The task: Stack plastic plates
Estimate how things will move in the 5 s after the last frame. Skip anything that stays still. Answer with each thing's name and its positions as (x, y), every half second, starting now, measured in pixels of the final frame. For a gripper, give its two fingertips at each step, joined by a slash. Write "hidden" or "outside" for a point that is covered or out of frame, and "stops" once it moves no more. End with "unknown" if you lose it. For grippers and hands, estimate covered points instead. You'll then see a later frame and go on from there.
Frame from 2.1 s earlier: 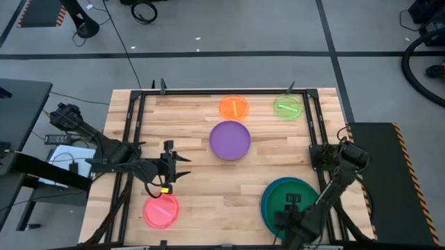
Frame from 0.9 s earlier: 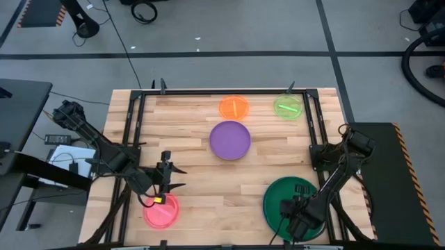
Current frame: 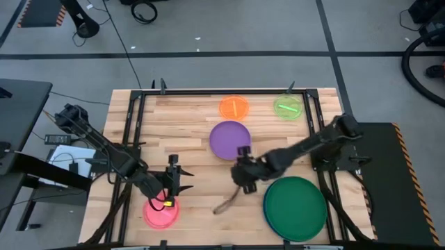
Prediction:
purple plate: (230, 140) (230, 140) (229, 138) (228, 137) (238, 139) (255, 146) (274, 166) (292, 187) (302, 199) (299, 201) (298, 202)
robot's left gripper: (194, 175)/(193, 186) (194, 182)/(194, 192) (198, 179)/(199, 189) (198, 179)/(199, 188) (198, 180)/(199, 189) (194, 193)/(194, 203) (200, 178)/(201, 188) (201, 175)/(203, 185) stops
robot's right gripper: (236, 173)/(234, 165) (236, 162)/(233, 154) (237, 159)/(235, 153) (236, 157)/(234, 152) (237, 155)/(237, 154) (266, 177)/(266, 175) (283, 210)/(283, 207) (304, 224)/(304, 221) (305, 226)/(305, 224) (304, 227)/(304, 222) (306, 230)/(305, 222)

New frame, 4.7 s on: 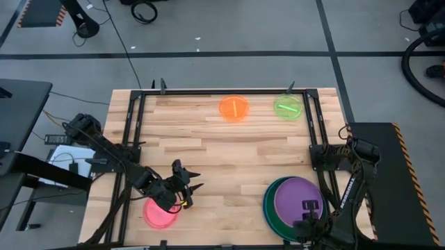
robot's right gripper: (305, 229)/(305, 222) (305, 229)/(303, 220) (289, 218)/(289, 210) (293, 201)/(296, 194) (285, 189)/(288, 185) (283, 192)/(285, 187) (282, 191)/(285, 186) (282, 192)/(285, 187) (282, 173)/(285, 168) (267, 148)/(271, 143) (263, 128)/(270, 124)

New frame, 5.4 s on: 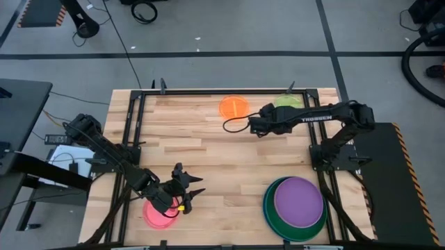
translucent lime green plate: (288, 107) (288, 107) (288, 107) (288, 107) (289, 107) (290, 107) (289, 113) (276, 127) (271, 162) (278, 200) (295, 206)
robot's right gripper: (269, 122)/(277, 118) (278, 120)/(283, 115) (282, 117)/(286, 112) (281, 117)/(285, 113) (286, 117)/(289, 113) (284, 118)/(285, 117) (284, 122)/(284, 122) (273, 133)/(273, 133) (270, 179)/(270, 179) (278, 221)/(278, 221) (298, 229)/(298, 229)

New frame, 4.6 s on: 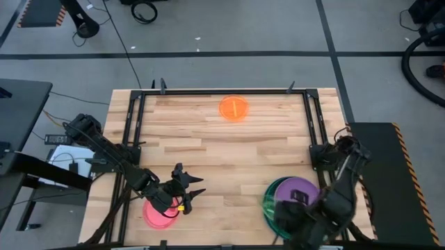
translucent lime green plate: (280, 207) (298, 206) (298, 202) stops
translucent orange plate: (234, 108) (234, 108) (234, 108) (234, 108) (234, 108) (234, 108) (234, 108) (235, 108) (236, 108) (230, 114) (224, 132)
robot's left gripper: (203, 180)/(206, 189) (204, 180)/(206, 189) (204, 180)/(206, 190) (204, 180)/(206, 190) (204, 180)/(206, 189) (202, 195)/(202, 205) (200, 199)/(199, 208) stops
robot's right gripper: (283, 228)/(283, 228) (300, 226)/(300, 226) (300, 217)/(300, 217) (296, 218)/(298, 213) (263, 191)/(265, 185) (223, 142)/(227, 135) (229, 121)/(231, 114) (237, 122)/(238, 115) (237, 119)/(238, 117) (232, 126)/(232, 126) (223, 143)/(223, 143)

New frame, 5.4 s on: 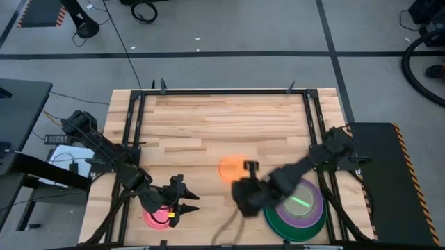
translucent orange plate: (234, 169) (282, 201) (298, 204) (304, 201) (302, 201) (299, 199) stops
robot's left gripper: (199, 199)/(199, 209) (199, 199)/(199, 209) (199, 199)/(199, 209) (199, 199)/(199, 209) (204, 189)/(205, 199) (205, 189)/(205, 198) (206, 188)/(206, 197) (210, 204)/(208, 216) (209, 213)/(209, 223) (173, 215)/(177, 223) (181, 233)/(185, 240)
robot's right gripper: (237, 187)/(237, 187) (284, 222)/(284, 221) (301, 221)/(301, 221) (297, 214)/(297, 214) (293, 215)/(294, 214) (291, 214)/(293, 211) (267, 209)/(268, 205) (245, 206)/(246, 201) (242, 207)/(243, 203) (240, 204)/(241, 200) (238, 200)/(238, 196)

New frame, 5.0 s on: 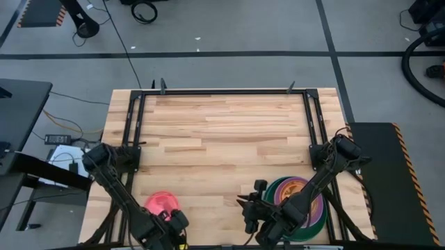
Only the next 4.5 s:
translucent pink plate: (161, 210) (161, 210) (161, 210) (161, 209) (159, 208) (175, 215) (207, 226) (211, 212) (212, 211) (215, 203)
robot's left gripper: (181, 233)/(185, 240) (172, 221)/(177, 227) (170, 220)/(175, 225) (165, 221)/(169, 226) (162, 224)/(163, 224) (173, 231)/(173, 231) (192, 234)/(192, 234) (195, 223)/(195, 223) (196, 222)/(196, 222) (202, 214)/(202, 214)
robot's right gripper: (238, 200)/(238, 196) (237, 199)/(237, 195) (237, 199)/(237, 195) (237, 199)/(238, 195) (236, 198)/(237, 194) (225, 222)/(224, 218) (226, 237)/(222, 230) (222, 230)/(217, 222) (219, 229)/(214, 220) (223, 220)/(219, 212)

